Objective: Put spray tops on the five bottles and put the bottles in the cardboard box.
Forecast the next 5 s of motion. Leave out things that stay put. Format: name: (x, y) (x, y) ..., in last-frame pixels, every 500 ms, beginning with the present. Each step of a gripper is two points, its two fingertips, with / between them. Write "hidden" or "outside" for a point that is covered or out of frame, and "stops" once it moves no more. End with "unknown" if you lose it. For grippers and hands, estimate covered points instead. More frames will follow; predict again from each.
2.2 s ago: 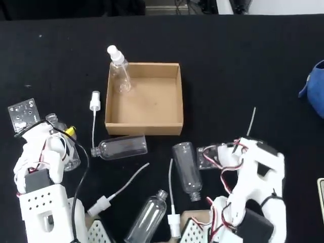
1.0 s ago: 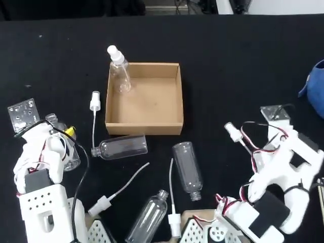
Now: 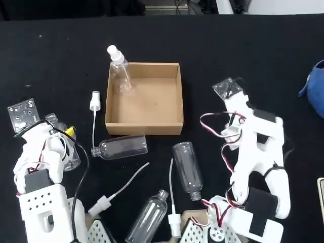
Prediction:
clear plastic bottle: (64, 143) (64, 143) (65, 143) (65, 144) (65, 144) (65, 144) (70, 138) (82, 125) (95, 112) (87, 107) (100, 108)
white spray top: (243, 145) hidden hidden (261, 156) hidden hidden (247, 126) (193, 86) (140, 47) (136, 45) (125, 47)
clear plastic bottle: (120, 148) (120, 148) (120, 148) (120, 148) (120, 148) (120, 148) (123, 147) (130, 146) (137, 145) stops
white spray top: (94, 114) (94, 114) (94, 114) (94, 114) (94, 114) (94, 114) (96, 114) (100, 114) (104, 114) stops
left gripper: (52, 139)/(74, 128) (52, 139)/(74, 128) (52, 139)/(75, 128) (53, 140)/(75, 129) (53, 140)/(75, 129) (53, 140)/(75, 129) (58, 135)/(81, 126) (71, 120)/(96, 117) (84, 106)/(111, 108) (75, 101)/(103, 100) (90, 100)/(118, 103)
right gripper: (234, 139)/(252, 130) (251, 140)/(269, 136) (258, 146)/(277, 144) (253, 151)/(272, 148) (252, 149)/(268, 142) (254, 143)/(269, 135) (235, 117)/(253, 109) (180, 79)/(201, 71) (125, 42)/(149, 33) (121, 41)/(144, 31) (110, 44)/(134, 32)

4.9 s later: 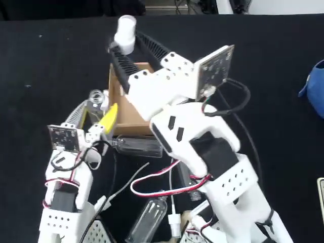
clear plastic bottle: (98, 108) (108, 108) stops
white spray top: (126, 47) (120, 48) (116, 50) (106, 62) (110, 85) (108, 96) stops
white spray top: (104, 114) hidden hidden hidden hidden hidden hidden hidden hidden hidden (95, 114)
left gripper: (88, 100)/(116, 103) (98, 99)/(127, 104) stops
right gripper: (111, 45)/(135, 32) (105, 43)/(128, 31) (102, 46)/(124, 34) (93, 59)/(113, 45) (99, 78)/(117, 65) (120, 82)/(139, 71) (161, 91)/(185, 85) (177, 101)/(200, 97) (176, 108)/(194, 104) (176, 109)/(187, 106) (176, 109)/(184, 107)

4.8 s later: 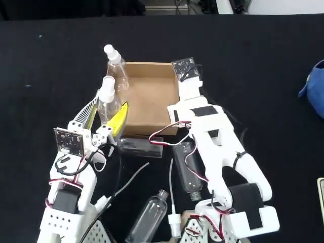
clear plastic bottle: (109, 108) (109, 108) (109, 108) (109, 108) (109, 108) (109, 108) (107, 99) (107, 97) (113, 95) (118, 94) (123, 94)
white spray top: (107, 96) (107, 96) (107, 96) (107, 96) (107, 96) (107, 96) (103, 90) (102, 89) (109, 85) (115, 84) (121, 83)
cardboard box: (141, 98) (142, 98) (143, 98) (145, 99) (148, 101) (150, 103) stops
clear bottle with spray top: (116, 70) (118, 70) (118, 71) (120, 72) (123, 73) stops
left gripper: (98, 98)/(127, 102) (98, 98)/(127, 102) (98, 98)/(127, 102) (98, 98)/(127, 102) (98, 98)/(127, 102) (98, 98)/(127, 102) (93, 88)/(125, 92) (93, 87)/(125, 91) (101, 84)/(130, 89) (107, 83)/(134, 88) (112, 83)/(137, 87)
right gripper: (175, 109)/(183, 107) (177, 109)/(184, 107) (177, 110)/(184, 107) (179, 111)/(186, 108) (183, 112)/(189, 110) (184, 114)/(191, 111) (184, 111)/(201, 107) (192, 108)/(218, 107) (201, 108)/(228, 110) (205, 108)/(232, 111) (208, 108)/(236, 112)

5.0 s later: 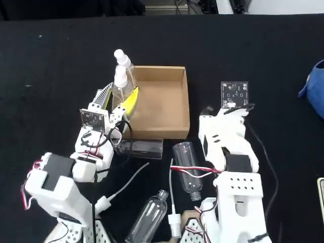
left gripper: (113, 83)/(138, 87) (114, 86)/(139, 90) (114, 86)/(139, 90) (114, 84)/(139, 88) (115, 83)/(139, 87) (115, 84)/(140, 88) (114, 86)/(143, 91) (111, 84)/(141, 89) (108, 82)/(138, 86) (107, 89)/(137, 94) (102, 100)/(133, 104)

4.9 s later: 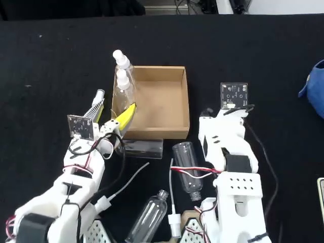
clear plastic bottle: (126, 98) (126, 98) (126, 98) (126, 98) (126, 98) (125, 99) (124, 99) (123, 100) (122, 101) (121, 102) (122, 104)
white spray top: (124, 87) (124, 87) (124, 87) (124, 87) (124, 87) (123, 87) (122, 87) (121, 87) (120, 89) (119, 90) (120, 93)
clear bottle with spray top: (124, 74) (124, 74) (124, 74) (124, 74) (124, 74) (124, 74) (124, 75) (123, 75) (122, 76) (120, 77) (120, 80)
left gripper: (104, 99)/(135, 103) (94, 103)/(124, 107) (86, 108)/(117, 111) (89, 112)/(121, 116) (92, 116)/(125, 121) (94, 119)/(121, 123) (95, 122)/(118, 125) (95, 123)/(117, 126) (94, 124)/(117, 128) stops
right gripper: (208, 109)/(236, 113) (208, 108)/(236, 113) (208, 108)/(236, 113) (205, 109)/(232, 113) (202, 110)/(229, 113) (195, 108)/(221, 110) (189, 106)/(215, 108) (188, 105)/(212, 107) (185, 108)/(210, 110) (183, 114)/(207, 114) (187, 114)/(210, 114)

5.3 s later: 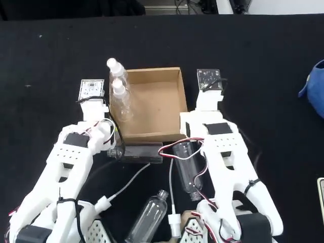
left gripper: (95, 127)/(116, 130) (95, 128)/(117, 130) (95, 128)/(118, 130) (96, 128)/(118, 130) (94, 126)/(117, 129) (93, 129)/(117, 136) (101, 156)/(125, 174) (129, 185)/(149, 206) (141, 181)/(166, 201) (141, 204)/(163, 221) (138, 215)/(158, 234)
right gripper: (189, 114)/(212, 114) (190, 119)/(213, 117) (190, 119)/(213, 118) (190, 120)/(213, 118) (188, 116)/(212, 114) (191, 113)/(217, 109) (227, 118)/(256, 116) (293, 137)/(320, 149) (303, 142)/(323, 160) stops

